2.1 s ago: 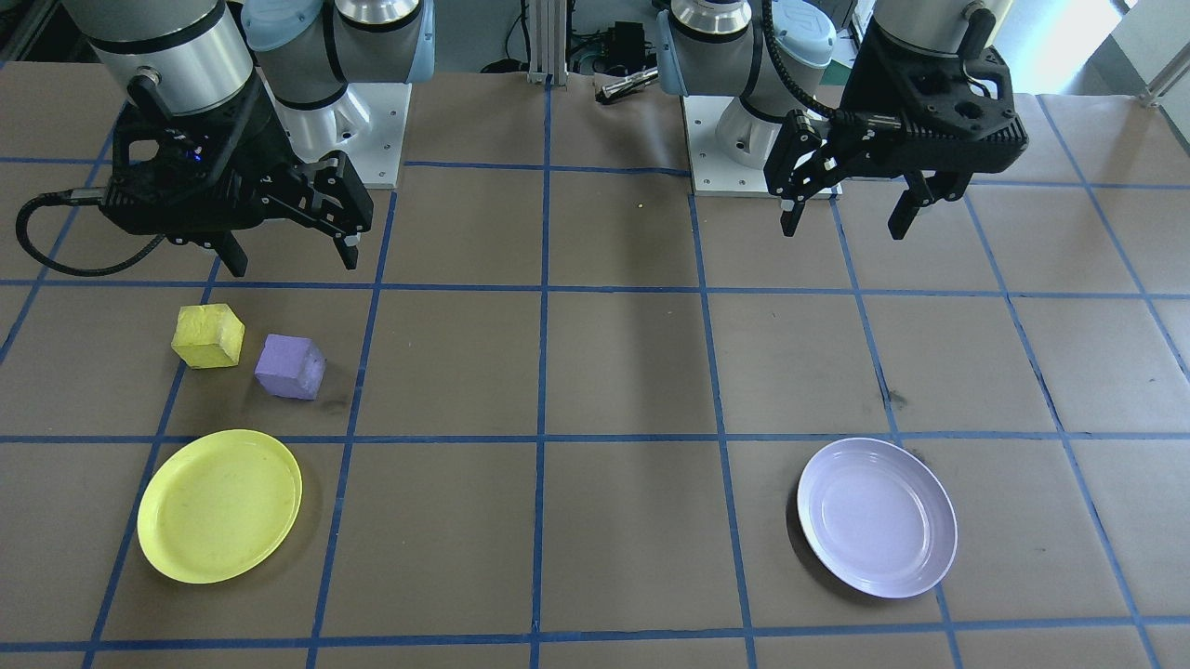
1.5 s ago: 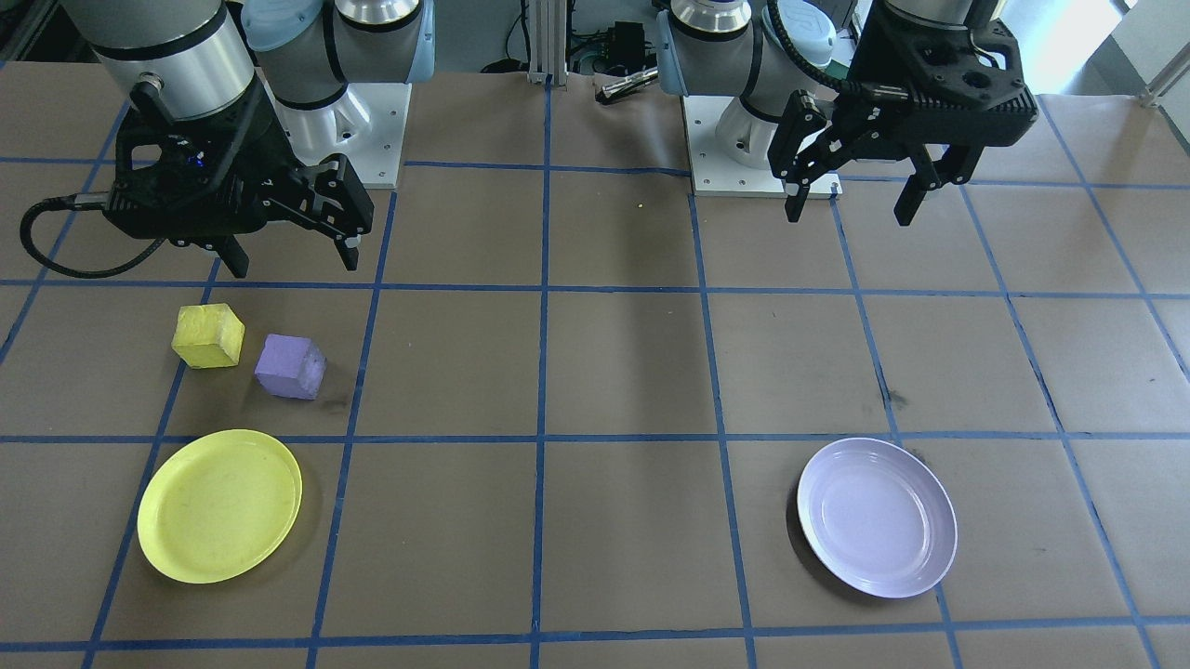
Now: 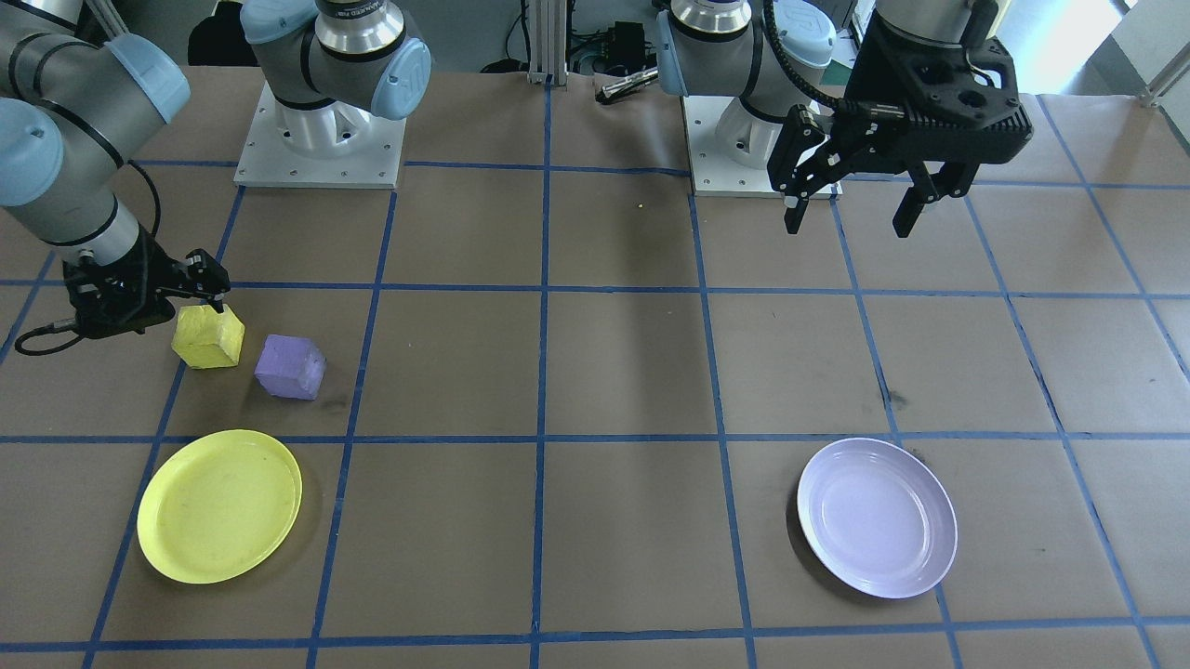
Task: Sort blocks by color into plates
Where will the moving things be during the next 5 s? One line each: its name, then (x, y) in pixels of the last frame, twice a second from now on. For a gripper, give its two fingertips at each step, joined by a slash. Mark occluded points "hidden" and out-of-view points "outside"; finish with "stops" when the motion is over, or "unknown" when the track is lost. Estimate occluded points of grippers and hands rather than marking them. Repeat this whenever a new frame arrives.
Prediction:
yellow block: (208, 336) (210, 338) (211, 339) (210, 357) (206, 388) (202, 420) (204, 464) (213, 474) (222, 476) stops
left gripper: (156, 327)/(221, 310) (168, 335)/(227, 320) (179, 344)/(233, 330) (179, 366)/(234, 351) (170, 401)/(230, 383) (162, 436)/(226, 414) (165, 481)/(233, 454) (179, 474)/(253, 443) (194, 456)/(276, 422) (211, 438)/(293, 404) (228, 421)/(302, 392)

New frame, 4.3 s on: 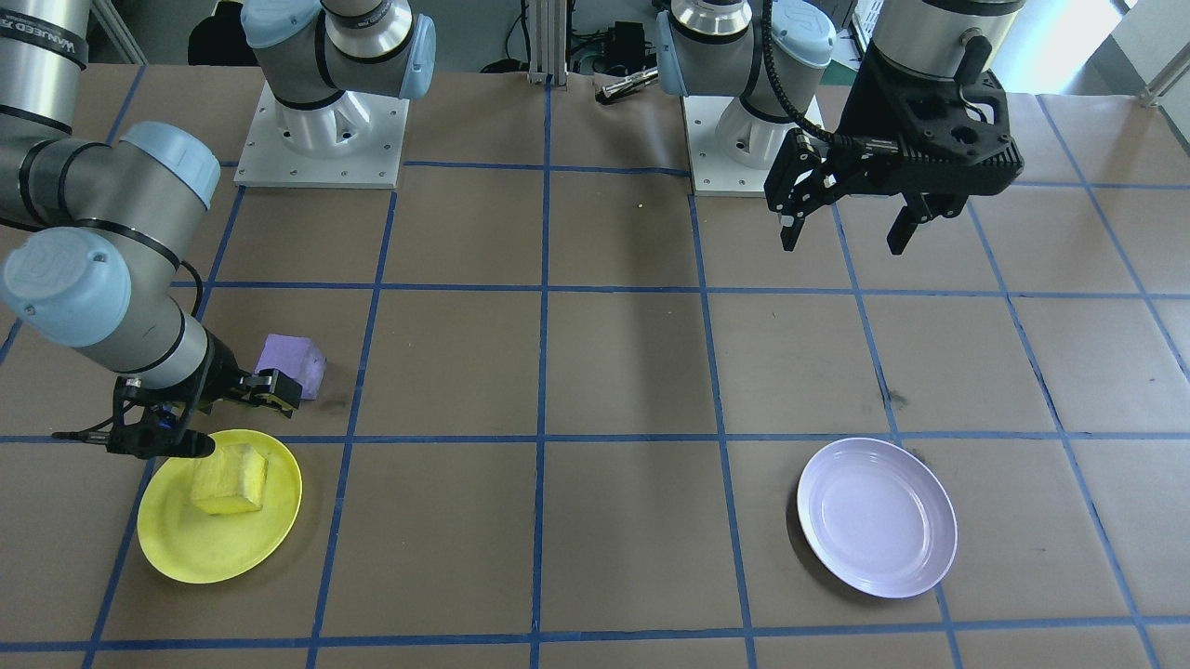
purple block: (290, 366) (290, 371) (290, 376) (322, 376) (434, 366) (504, 361) (564, 357) (625, 354) stops
left gripper: (205, 444)/(290, 409) (222, 427)/(299, 397) (239, 410)/(308, 384) (285, 393)/(347, 372) (405, 375)/(461, 361) (475, 365)/(533, 352) (533, 356)/(595, 344) (591, 347)/(656, 336) (485, 320)/(558, 314) (376, 288)/(458, 288) (315, 253)/(409, 258)
right gripper: (786, 249)/(894, 253) (789, 246)/(896, 250) (791, 244)/(898, 247) (792, 243)/(900, 246) (791, 246)/(898, 250) (789, 249)/(897, 252) (788, 252)/(896, 254) (787, 254)/(895, 256) (743, 257)/(845, 251) (697, 260)/(789, 252) (660, 266)/(738, 265)

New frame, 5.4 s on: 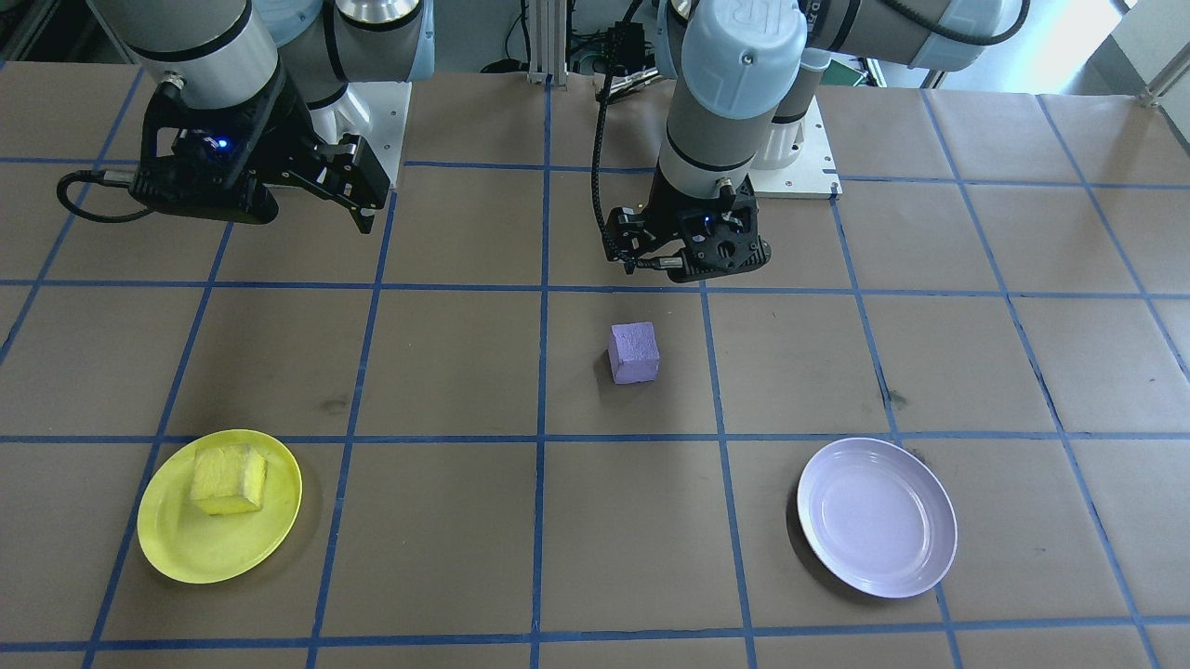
purple block: (634, 353) (634, 353) (634, 355) (634, 358) (636, 354) (638, 348) (650, 346) (782, 397) (899, 445) (895, 473) (891, 501)
right gripper: (628, 271)/(695, 277) (613, 318)/(678, 331) (606, 347)/(667, 365) (606, 360)/(661, 380) (608, 359)/(662, 379) (610, 354)/(664, 374) (622, 353)/(677, 373) (755, 395)/(817, 419) (873, 436)/(942, 462) (867, 464)/(937, 494) (861, 492)/(931, 525)

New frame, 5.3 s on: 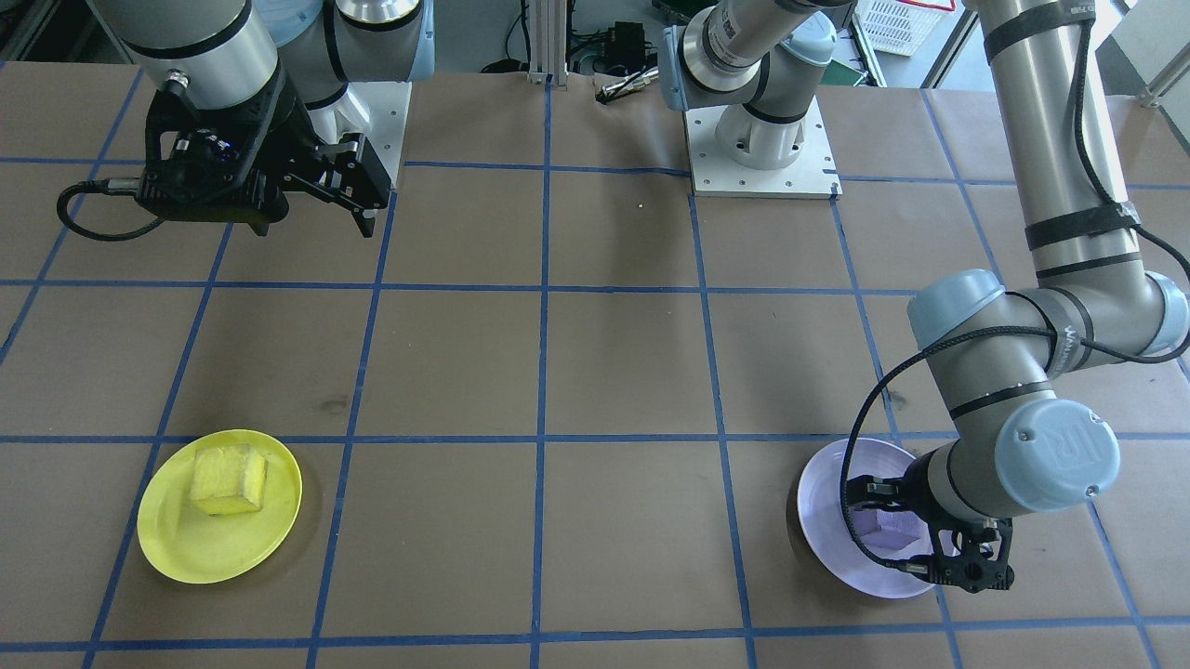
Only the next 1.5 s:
right gripper: (857, 509)/(928, 544) (801, 435)/(884, 456) (745, 360)/(840, 368) (705, 307)/(809, 305)

